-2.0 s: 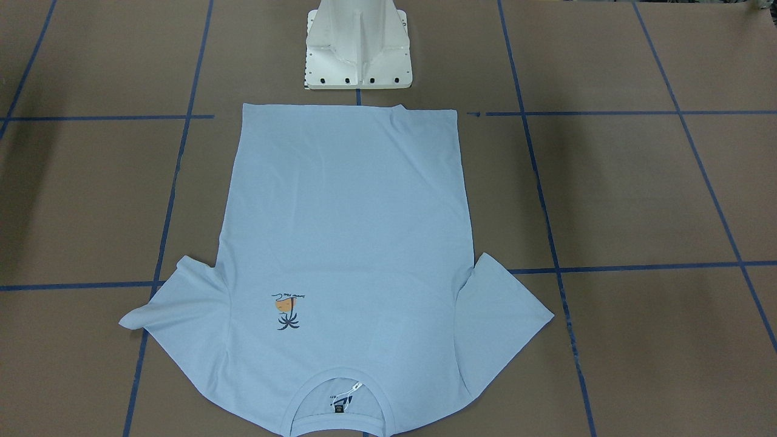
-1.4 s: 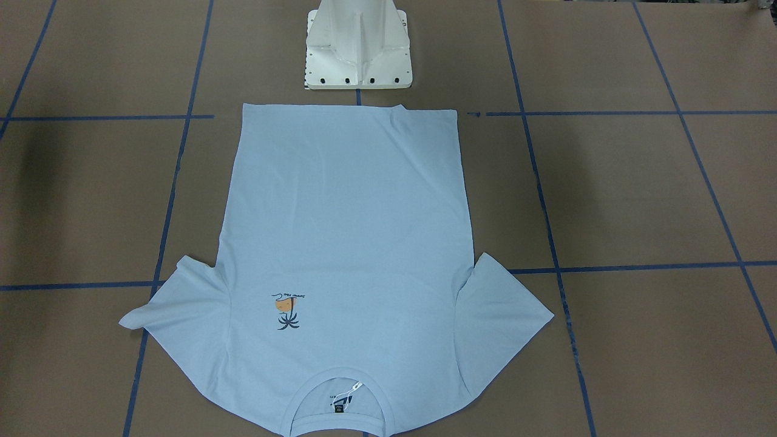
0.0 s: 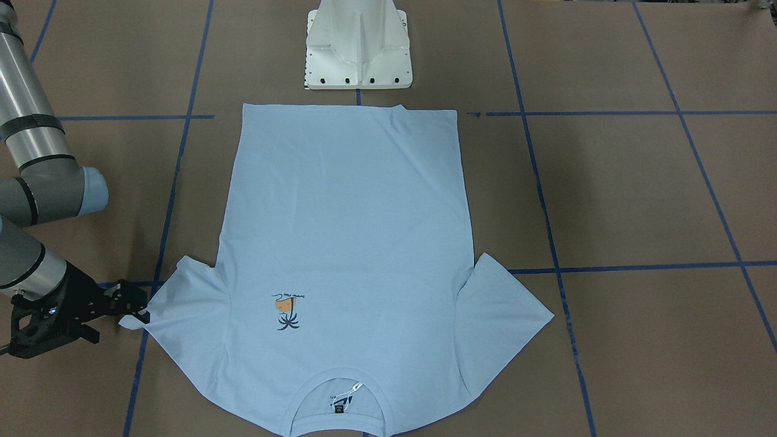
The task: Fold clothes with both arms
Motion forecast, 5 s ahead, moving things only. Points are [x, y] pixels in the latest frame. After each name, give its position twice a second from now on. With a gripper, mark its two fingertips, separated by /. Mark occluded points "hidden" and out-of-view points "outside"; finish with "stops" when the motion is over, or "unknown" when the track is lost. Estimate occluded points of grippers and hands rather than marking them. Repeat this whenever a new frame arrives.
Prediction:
robot's left gripper: outside outside outside outside outside outside outside outside outside [771, 254]/[719, 241] [638, 267]/[596, 266]
robot's right gripper: [148, 320]/[101, 338] [158, 313]/[116, 330] [159, 310]/[127, 323] [146, 312]/[131, 318] [144, 313]/[134, 317] [163, 311]/[163, 311] [278, 308]/[278, 309] [323, 330]/[307, 334] [324, 332]/[275, 341] [278, 331]/[226, 340] [200, 272]/[143, 277]

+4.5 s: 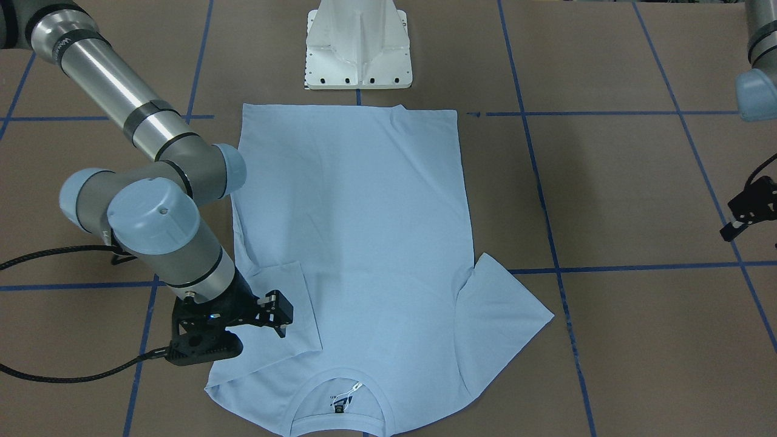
robot's left gripper: outside/[728, 239] [648, 266]/[605, 265] [580, 280]/[541, 286] [573, 310]/[534, 319] [564, 315]/[526, 324] [560, 315]/[525, 323] [560, 316]/[528, 323] [556, 318]/[530, 324] [544, 322]/[535, 324] [519, 322]/[518, 322] [437, 333]/[436, 334]
robot's right gripper: [284, 333]/[232, 342] [206, 278]/[149, 284] [157, 221]/[98, 234] [167, 219]/[112, 235] [176, 219]/[122, 236] stops

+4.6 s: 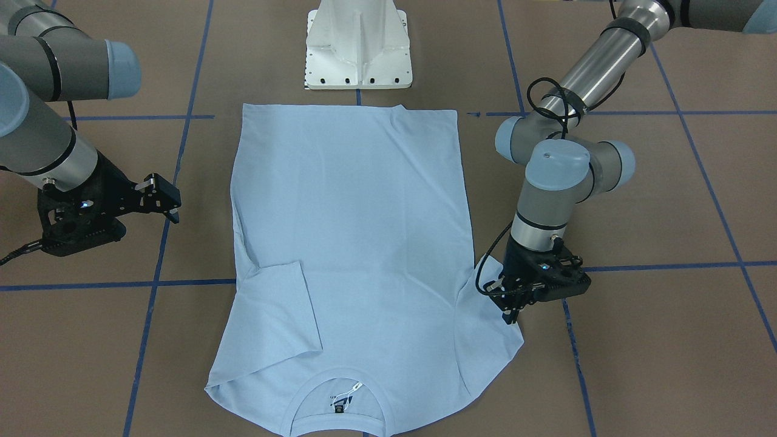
robot's left gripper: [508, 323]/[507, 323] [427, 337]/[426, 337] [407, 341]/[406, 341] [396, 334]/[390, 336] [414, 328]/[373, 335] [457, 290]/[412, 293] [507, 227]/[461, 224] [512, 211]/[466, 207] stops
robot's right gripper: [176, 219]/[122, 236] [174, 220]/[121, 236] [174, 220]/[121, 236] [173, 221]/[120, 237] [177, 223]/[124, 238] [225, 212]/[176, 223] [268, 152]/[226, 157] [268, 114]/[231, 117] [258, 112]/[221, 114] [266, 112]/[230, 114] [264, 114]/[234, 116]

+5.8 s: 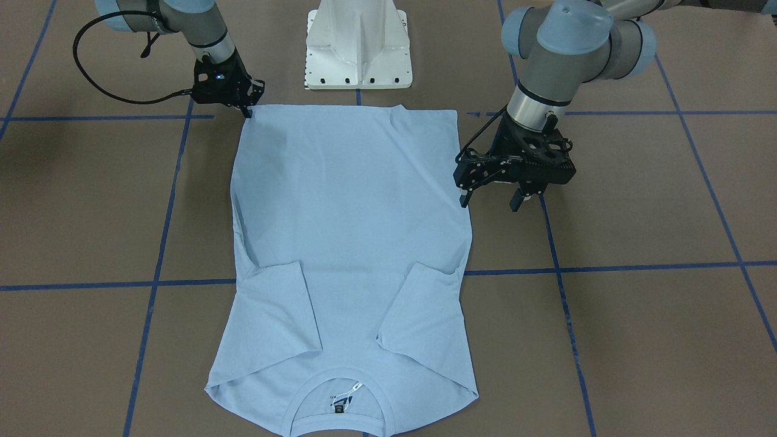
light blue T-shirt: [347, 273] [347, 273] [347, 272] [347, 270] [347, 270] [347, 269] [347, 269] [347, 268] [347, 268] [349, 259] [353, 236]
robot's left gripper: [510, 211]/[464, 206] [510, 211]/[463, 207] [506, 203]/[461, 199] [491, 150]/[453, 152] [473, 116]/[441, 125] [471, 110]/[442, 121] [467, 112]/[441, 121] [462, 115]/[441, 123] [452, 119]/[448, 121] [451, 110]/[450, 111] [446, 75]/[445, 75]
robot's right gripper: [250, 117]/[248, 117] [249, 116]/[249, 116] [251, 111]/[251, 111] [249, 109]/[249, 109] [248, 109]/[248, 109] [248, 110]/[248, 110] [247, 110]/[247, 111] [247, 110]/[247, 110] [246, 109]/[246, 109] [240, 106]/[240, 106] [230, 89]/[230, 89]

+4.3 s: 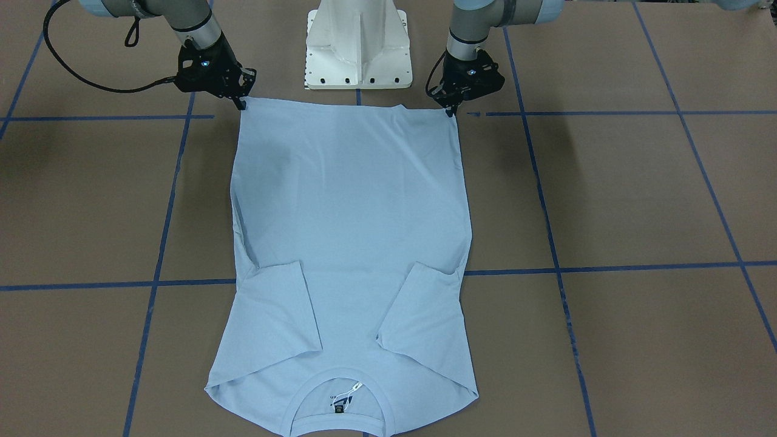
light blue T-shirt: [347, 267] [351, 244] [351, 208] [351, 202] [352, 213] [354, 238] [355, 247] [356, 253] [357, 258] stops
robot's left gripper: [450, 117]/[450, 117] [448, 90]/[447, 90] [444, 54]/[443, 54] [442, 49]/[441, 50] [455, 79]/[454, 79] [467, 111]/[466, 111] [489, 173]/[488, 173] [507, 211]/[506, 211] [506, 249]/[505, 249] [499, 274]/[498, 274] [492, 278]/[491, 278]
robot's right gripper: [243, 109]/[243, 109] [232, 98]/[232, 98] [226, 65]/[226, 65] [223, 55]/[223, 55] [221, 96]/[220, 96] [209, 152]/[208, 152] [222, 216]/[222, 216] [207, 263]/[207, 263] [211, 292]/[211, 292] [204, 300]/[204, 300] [211, 298]/[211, 298]

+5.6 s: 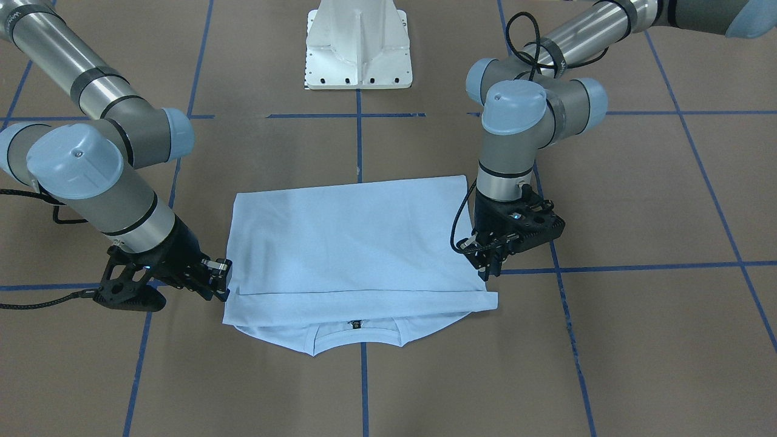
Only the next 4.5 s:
light blue T-shirt: [356, 262] [356, 262] [356, 262] [356, 262] [356, 262] [343, 248] [311, 214] [296, 189] [282, 164] [277, 155]
robot's left gripper: [491, 277]/[485, 279] [506, 266]/[467, 281] [506, 263]/[465, 279] [505, 263]/[465, 278] [506, 263]/[465, 278] [504, 262]/[463, 277] [503, 261]/[462, 277] [487, 250]/[446, 262] [458, 219]/[417, 228] [422, 164]/[390, 177]
robot's right gripper: [223, 297]/[216, 296] [246, 281]/[203, 280] [255, 216]/[214, 218] [256, 204]/[220, 206] [252, 202]/[239, 203] [243, 199]/[243, 199] [229, 132]/[229, 132] [227, 59]/[224, 59] [241, 60]/[216, 66] [233, 92]/[197, 102]

